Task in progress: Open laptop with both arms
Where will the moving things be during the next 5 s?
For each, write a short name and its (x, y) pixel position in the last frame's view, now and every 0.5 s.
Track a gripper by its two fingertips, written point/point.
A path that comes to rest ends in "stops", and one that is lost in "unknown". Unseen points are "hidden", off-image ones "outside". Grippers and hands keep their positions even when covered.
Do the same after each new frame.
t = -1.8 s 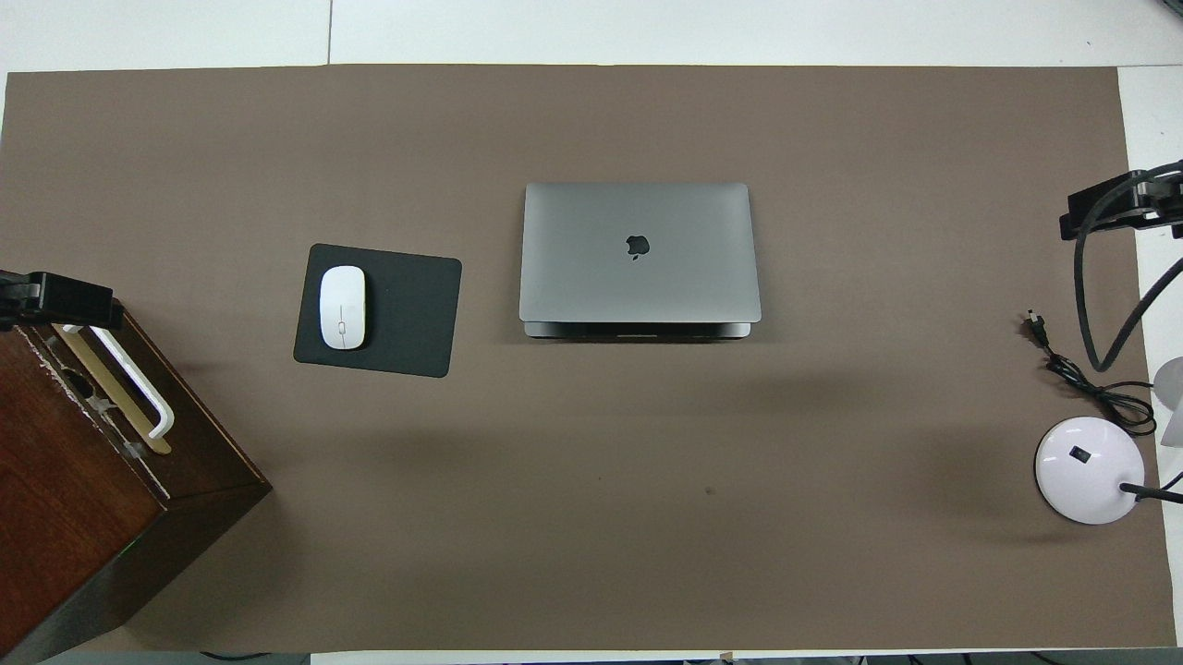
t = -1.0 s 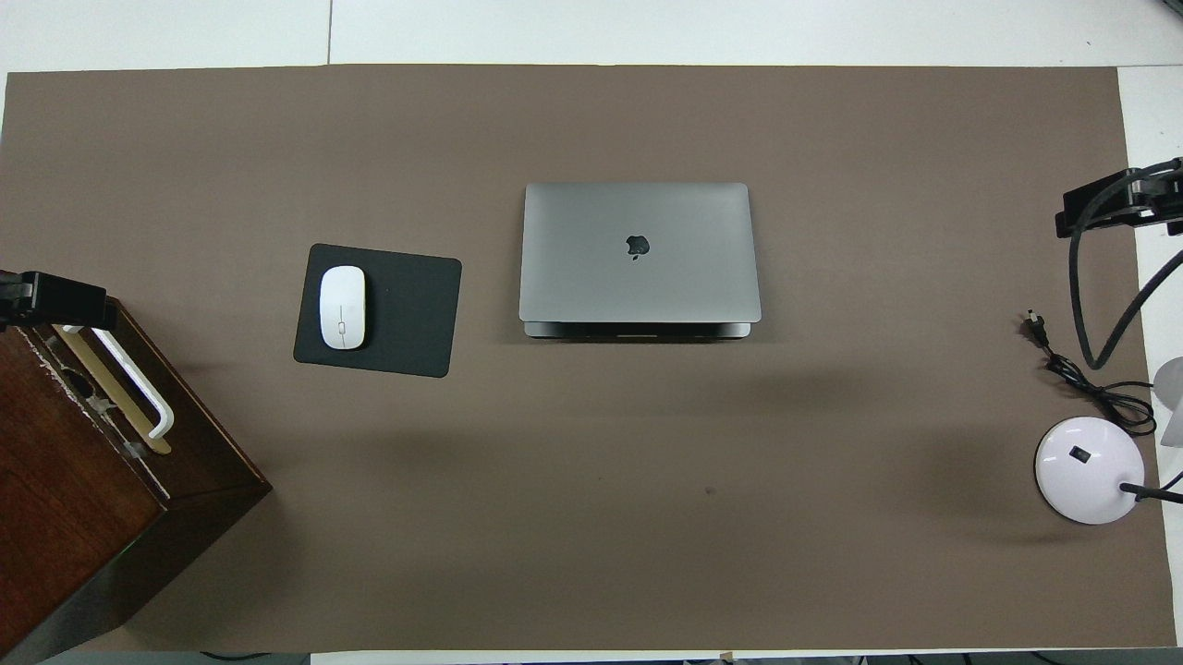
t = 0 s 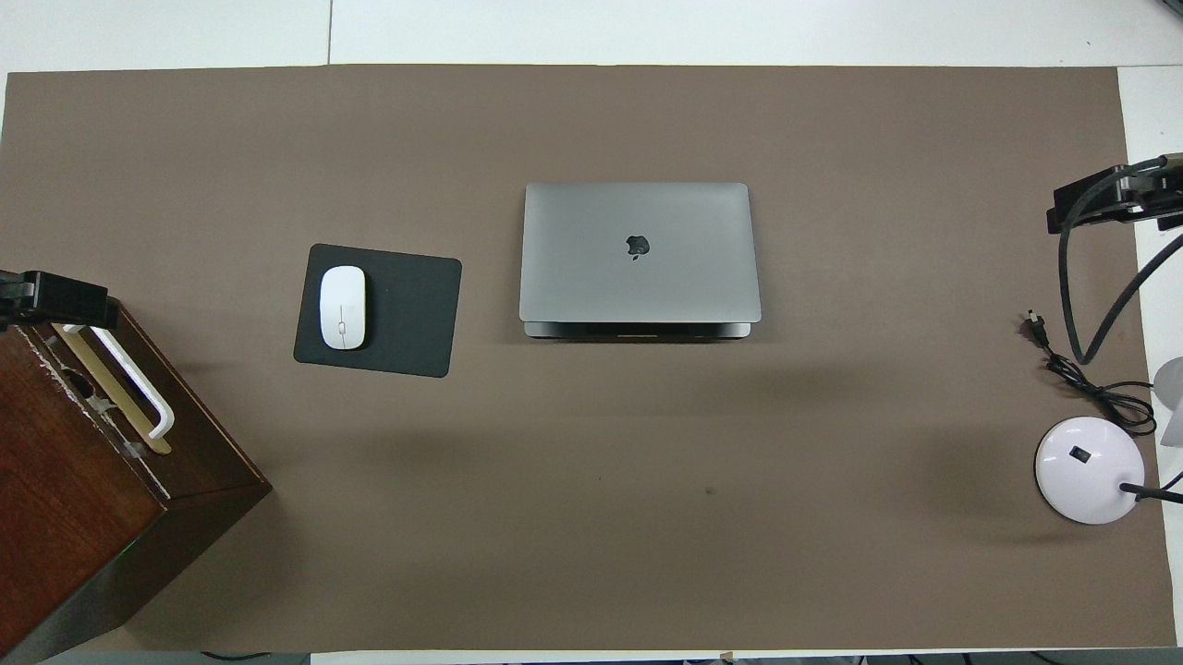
robot's left gripper: (104, 315)/(0, 318) (119, 311)/(15, 318) (119, 311)/(15, 318) (120, 310)/(16, 319) (120, 310)/(16, 319) (121, 310)/(17, 319) (139, 310)/(35, 318) (148, 310)/(44, 317) (143, 310)/(61, 320) (115, 305)/(114, 305) (136, 285)/(135, 285)

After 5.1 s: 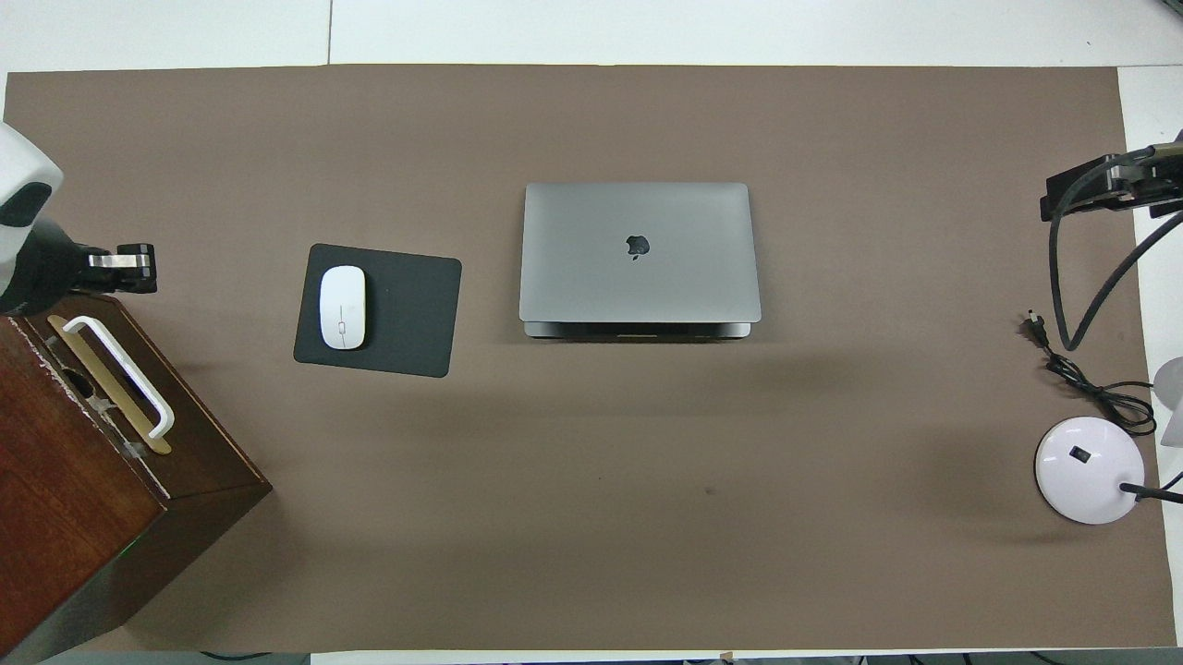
robot's left gripper: (149, 277)/(148, 278) (256, 290)/(255, 290) (371, 327)/(370, 326) (436, 361)/(435, 360) (480, 363)/(479, 363) (502, 360)/(501, 360) (509, 350)/(508, 349) (520, 331)/(519, 330) (525, 323)/(525, 322) (528, 316)/(528, 316) (532, 310)/(531, 310)
robot's right gripper: (1152, 203)/(1050, 207) (1152, 203)/(1050, 207) (1153, 188)/(1050, 192) (1105, 167)/(1009, 170) (1099, 161)/(1004, 164) (1007, 149)/(915, 134) (895, 152)/(823, 102) (809, 126)/(755, 53) (756, 98)/(719, 20) (727, 107)/(705, 18) (704, 193)/(679, 117)

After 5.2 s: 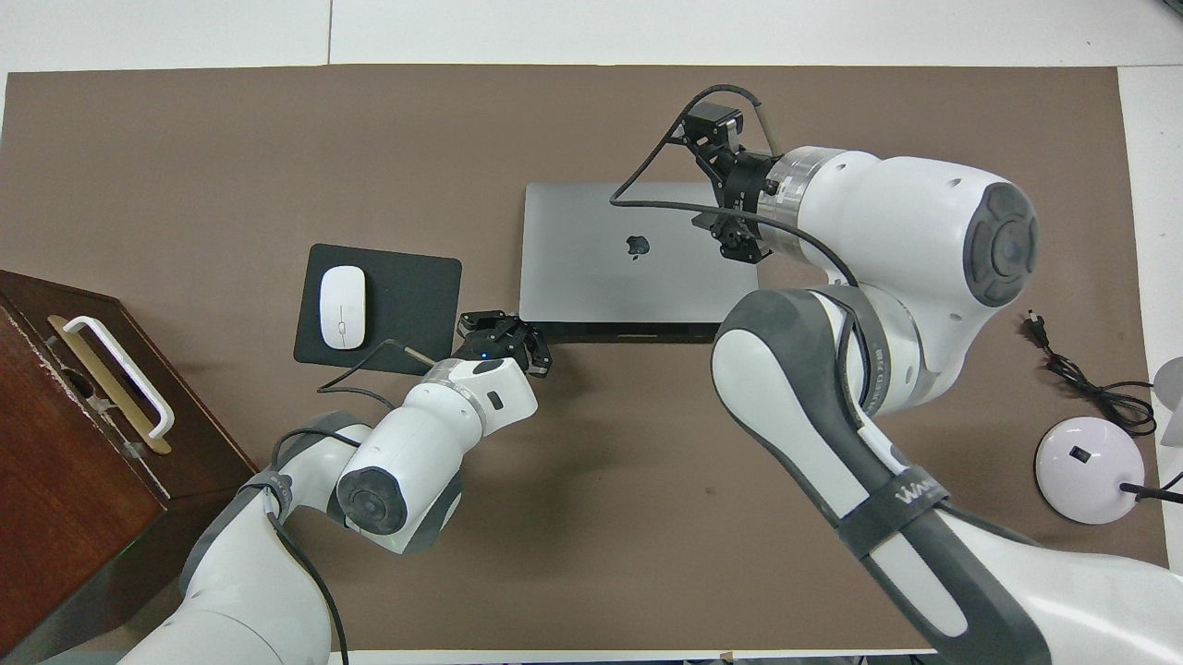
robot's right gripper: (695, 217)/(671, 142) (630, 289)/(608, 221) (626, 299)/(606, 235) (619, 319)/(601, 259) (629, 325)/(612, 265) (631, 328)/(615, 270) (630, 321)/(615, 263) (628, 313)/(612, 254) (630, 297)/(612, 233) (655, 259)/(634, 190) (683, 225)/(660, 151)

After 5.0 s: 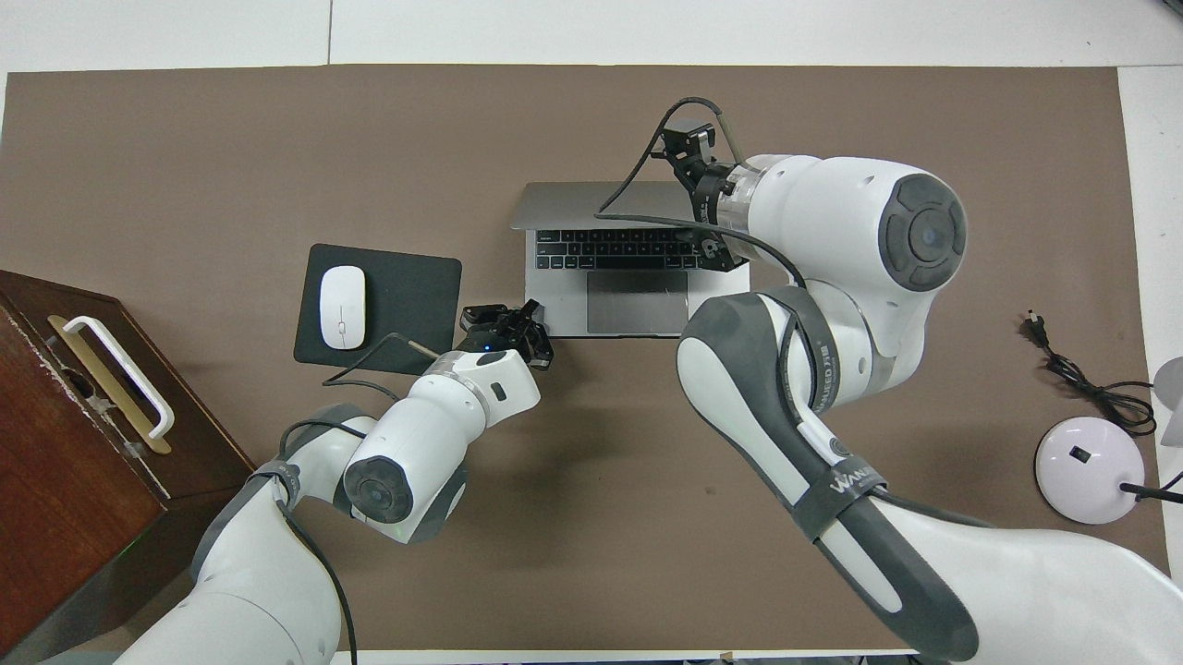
silver laptop: (640, 259) (640, 259) (640, 259) (641, 255) (641, 247) (641, 238) stops
robot's left gripper: (534, 302)/(533, 302) (534, 302)/(533, 302) (534, 302)/(533, 302) (534, 302)/(533, 302) (534, 302)/(533, 302) (534, 302)/(533, 302) (534, 302)/(533, 302) (534, 302)/(533, 302) (535, 301)/(534, 301) (540, 285)/(540, 285) (503, 248)/(502, 248)
robot's right gripper: (682, 226)/(660, 152) (690, 201)/(667, 125) (694, 186)/(669, 110) (698, 175)/(672, 100) (712, 159)/(685, 82) (722, 143)/(694, 66) (729, 132)/(701, 56) (727, 130)/(699, 54) (753, 134)/(720, 55) (859, 141)/(805, 67) (1039, 129)/(939, 118)

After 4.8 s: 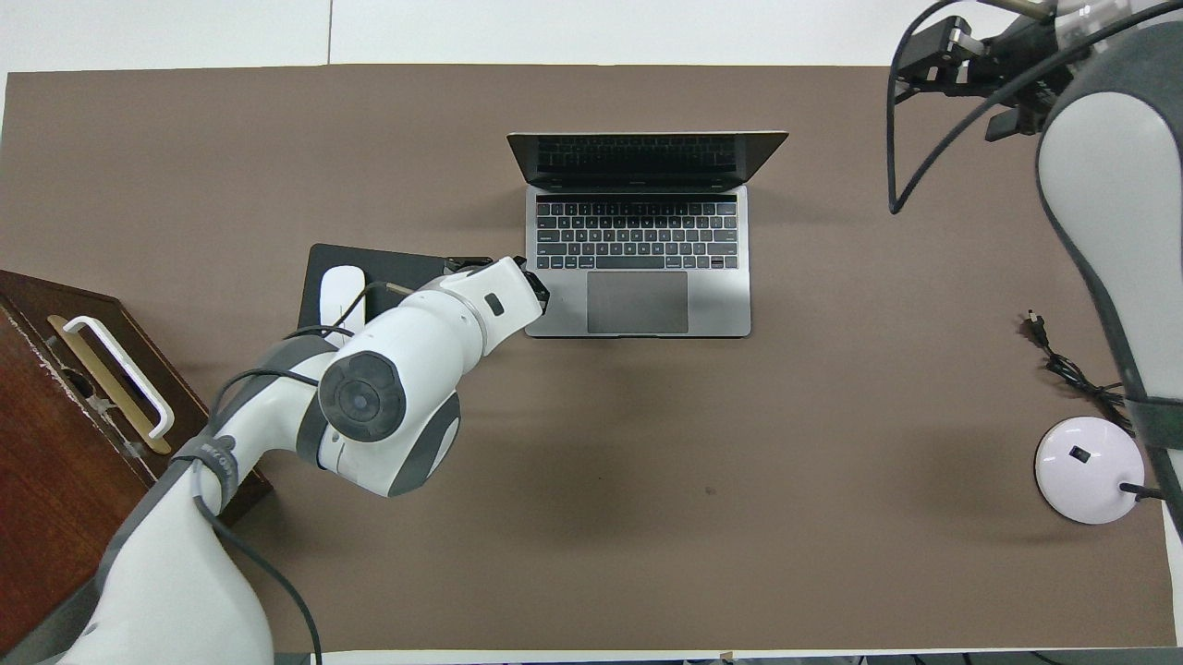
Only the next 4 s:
robot's left gripper: (519, 258)/(518, 258) (458, 241)/(457, 240) (335, 255)/(325, 253) (200, 296)/(120, 279) (73, 307)/outside (56, 316)/outside (100, 308)/outside (121, 288)/(18, 289) (113, 293)/(8, 295)
robot's right gripper: (994, 126)/(903, 96) (1115, 103)/(1003, 130) (1143, 182)/(1037, 204) (1130, 231)/(1025, 243) (1127, 232)/(1023, 243) (1125, 234)/(1021, 244) (1119, 236)/(1017, 246) stops

